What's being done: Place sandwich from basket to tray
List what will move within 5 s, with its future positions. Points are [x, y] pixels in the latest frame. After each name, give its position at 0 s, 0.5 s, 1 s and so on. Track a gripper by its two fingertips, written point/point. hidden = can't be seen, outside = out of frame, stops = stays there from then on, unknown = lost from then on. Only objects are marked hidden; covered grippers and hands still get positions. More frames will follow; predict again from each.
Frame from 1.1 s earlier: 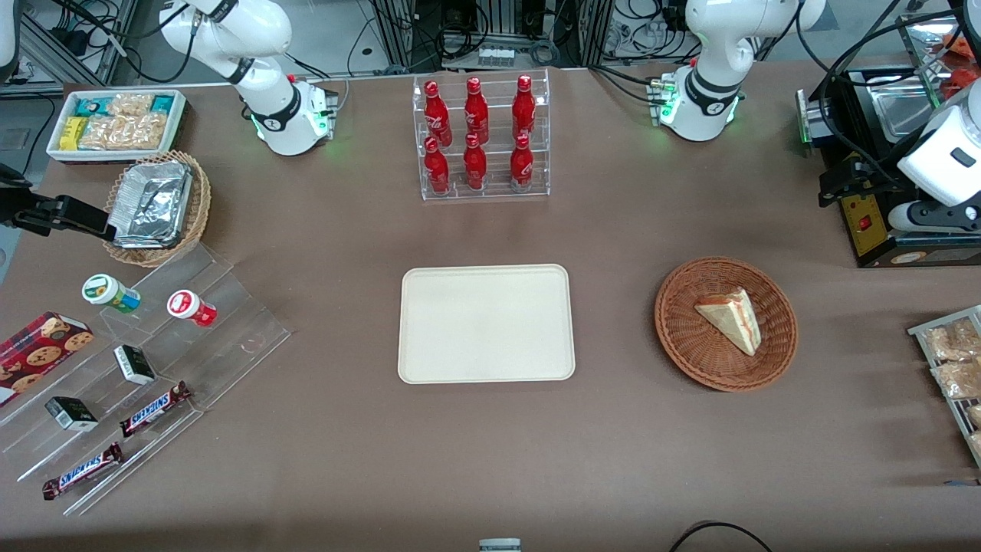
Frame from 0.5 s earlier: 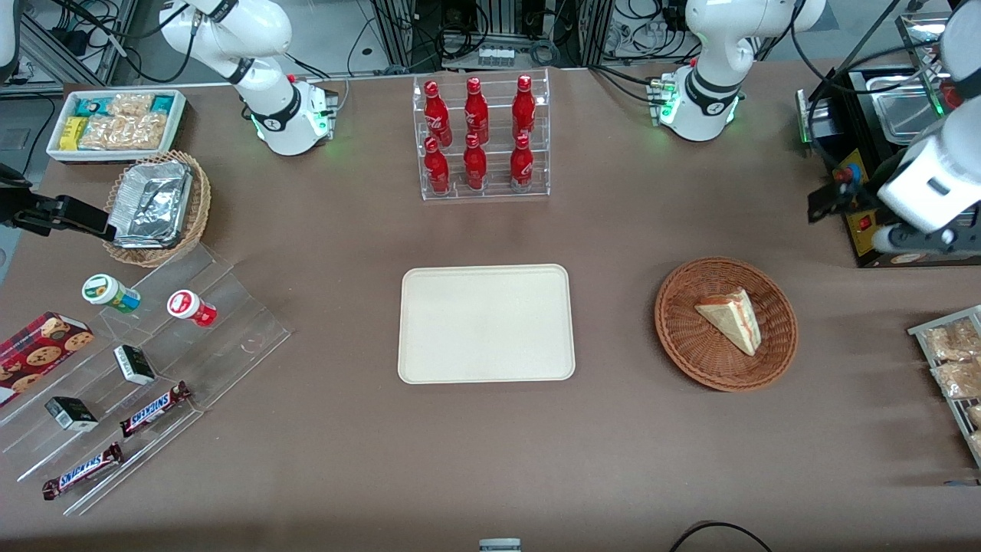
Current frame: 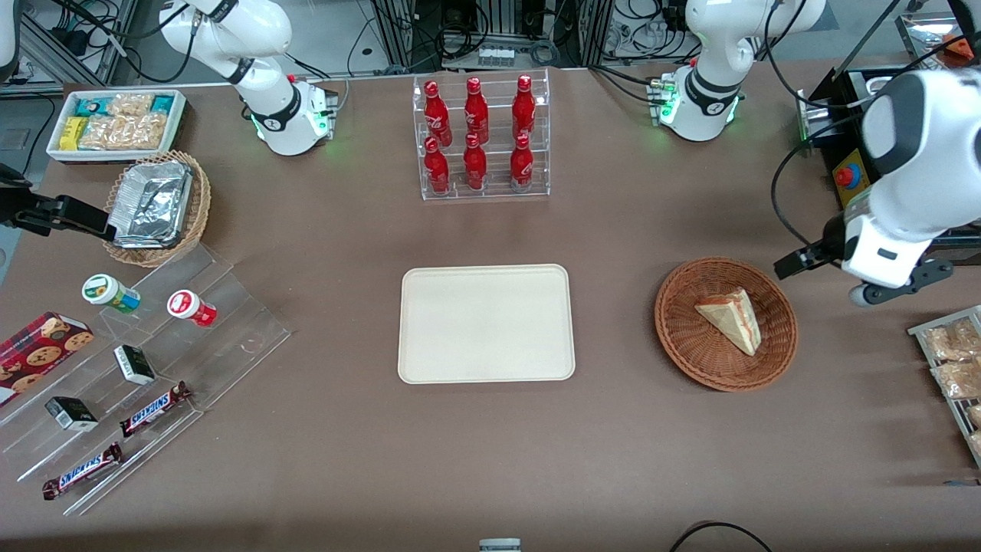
triangular sandwich: [734, 319] [734, 319] [734, 319] [734, 319] [734, 319] [737, 319] [722, 305] [608, 289] [542, 305] [503, 313] [491, 320]
gripper: [781, 274]/[827, 255] [751, 299]/[782, 272] [722, 311]/[753, 286] [719, 316]/[749, 291] [718, 314]/[740, 296] [729, 311]/[739, 304] [729, 287]/[736, 283] [594, 255]/[601, 253] [519, 278]/[526, 277] [500, 292]/[506, 292] [488, 301]/[495, 301]

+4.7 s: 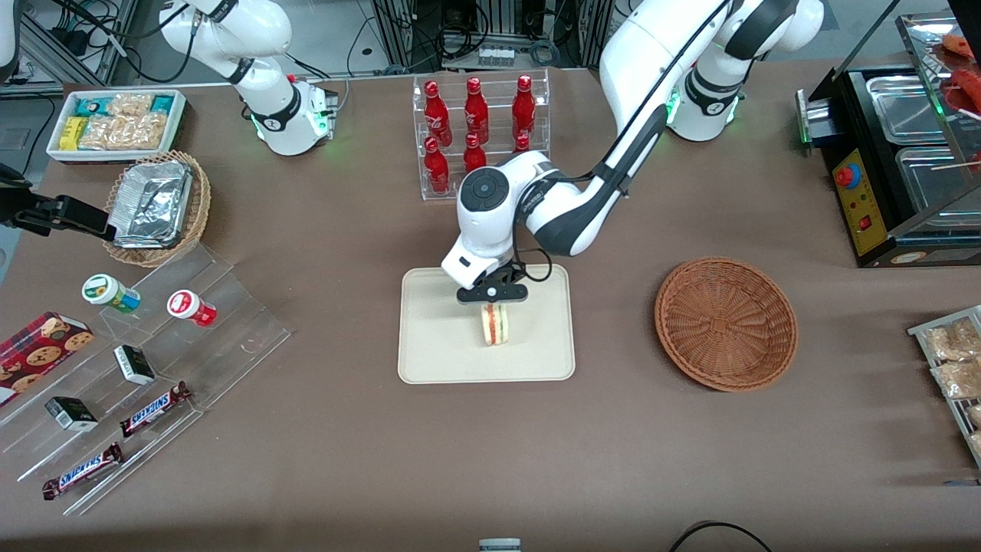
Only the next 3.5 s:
gripper: [489, 291]/[496, 291] [487, 305]/[493, 304] [478, 306]/[502, 306] [495, 295]/[542, 288] [629, 268]/[686, 258] [773, 232]/[839, 229] [851, 205]/[918, 205] [865, 186]/[932, 188]

